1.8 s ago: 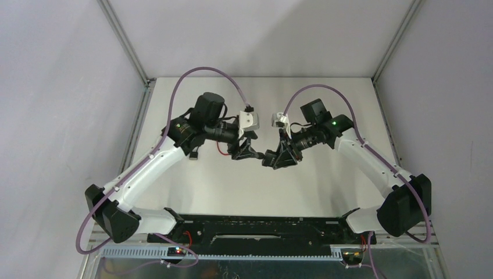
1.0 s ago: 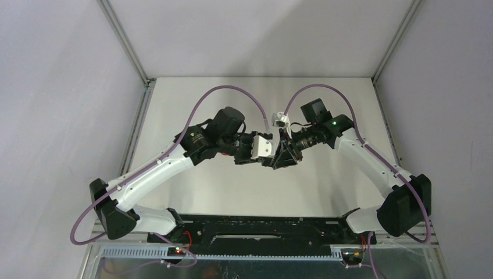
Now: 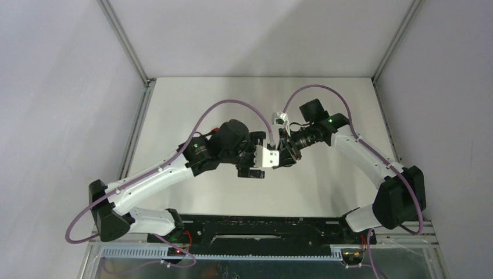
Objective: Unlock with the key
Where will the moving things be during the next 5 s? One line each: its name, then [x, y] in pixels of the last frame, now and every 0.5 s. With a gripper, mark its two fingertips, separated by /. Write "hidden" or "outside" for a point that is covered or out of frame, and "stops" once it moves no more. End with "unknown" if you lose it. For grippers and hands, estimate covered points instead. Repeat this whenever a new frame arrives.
black padlock: hidden hidden [273, 158] [275, 157] [274, 155] [272, 153] hidden [256, 127] [255, 126] [255, 130] [252, 129]
robot's left gripper: [260, 145]/[260, 169] [268, 150]/[270, 169] [274, 158]/[275, 165] [274, 157]/[274, 163] [270, 151]/[271, 155] [272, 150]/[273, 153] [267, 141]/[269, 142] [254, 134]/[256, 133] [253, 118]/[256, 118] [251, 133]/[254, 132] [249, 134]/[252, 132]
robot's right gripper: [272, 166]/[272, 162] [274, 165]/[274, 161] [275, 166]/[274, 162] [278, 165]/[278, 155] [283, 165]/[285, 149] [279, 158]/[280, 155] [279, 140]/[279, 139] [283, 149]/[289, 132] [291, 151]/[300, 135] [291, 152]/[300, 137] [291, 155]/[300, 139]

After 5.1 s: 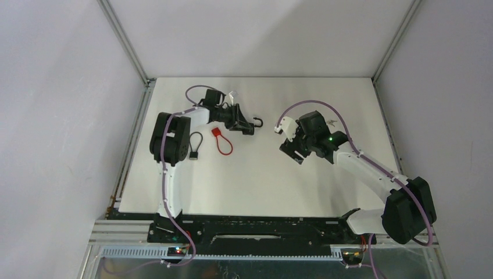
black padlock: [251, 126] [247, 121] [243, 122] stops
robot's left gripper: [248, 130]/[251, 128] [241, 127]/[249, 122] [222, 116]/[237, 116] [190, 99]/[211, 105] [190, 121]/[210, 130] [197, 128]/[215, 139] stops
robot's right gripper: [291, 155]/[300, 140] [292, 155]/[301, 140] [301, 151]/[313, 133] [309, 138]/[327, 121] [303, 144]/[320, 128] [291, 141]/[302, 131] [290, 140]/[294, 136] [293, 142]/[294, 140] [290, 143]/[292, 139] stops

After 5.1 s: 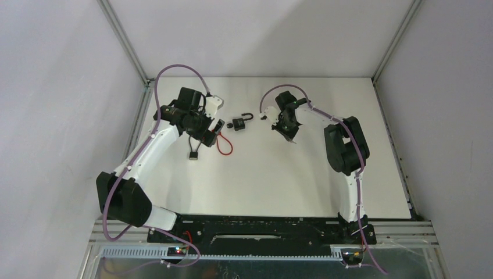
small silver keys: [292, 141] [280, 138] [271, 145] [272, 148] [274, 148] stops
robot's left gripper: [197, 131]/[214, 142] [224, 125]/[237, 139] [259, 131]/[262, 147] [270, 142]/[271, 154] [274, 150]/[274, 152] [273, 152]/[273, 152] stops
robot's right gripper: [289, 139]/[289, 139] [276, 131]/[276, 131] [270, 141]/[270, 141] [270, 144]/[270, 144] [271, 145]/[271, 145] [272, 145]/[272, 145] [274, 145]/[274, 145] stops

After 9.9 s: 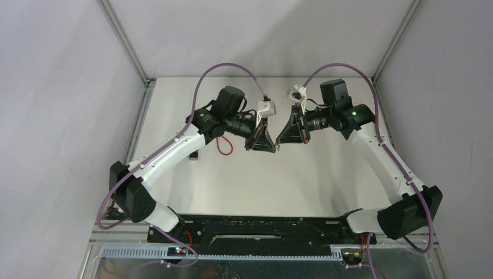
robot's right gripper: [276, 141]/[276, 141] [277, 141]/[277, 141] [281, 147]/[282, 138] [272, 151]/[272, 137] stops

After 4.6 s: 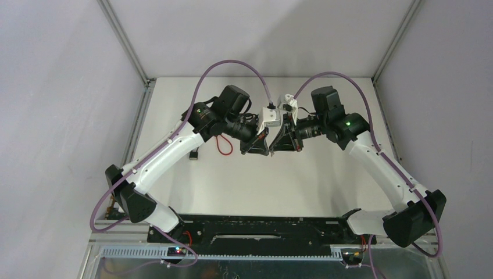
small silver keys: [272, 153] [279, 154] [285, 155] [291, 159] [295, 158] [297, 158] [298, 158] [301, 157] stops
red cable lock: [222, 142] [222, 142] [222, 142] [222, 142] [222, 142] [221, 142] [227, 152] [237, 167] [240, 170] [242, 168] [245, 162]
robot's left gripper: [269, 154]/[269, 154] [269, 153]/[269, 154] [241, 134]/[248, 152] [207, 137]/[220, 146] [211, 135]/[226, 140] [212, 134]/[226, 136] [223, 143]/[229, 145] [246, 162]/[250, 172] [250, 159]/[253, 172] [252, 162]/[254, 173] [254, 163]/[255, 169]
robot's right gripper: [269, 148]/[269, 148] [271, 147]/[271, 147] [283, 146]/[283, 146] [291, 155]/[291, 155] [296, 154]/[296, 154] [296, 154]/[296, 154] [297, 155]/[297, 155] [301, 153]/[301, 153] stops

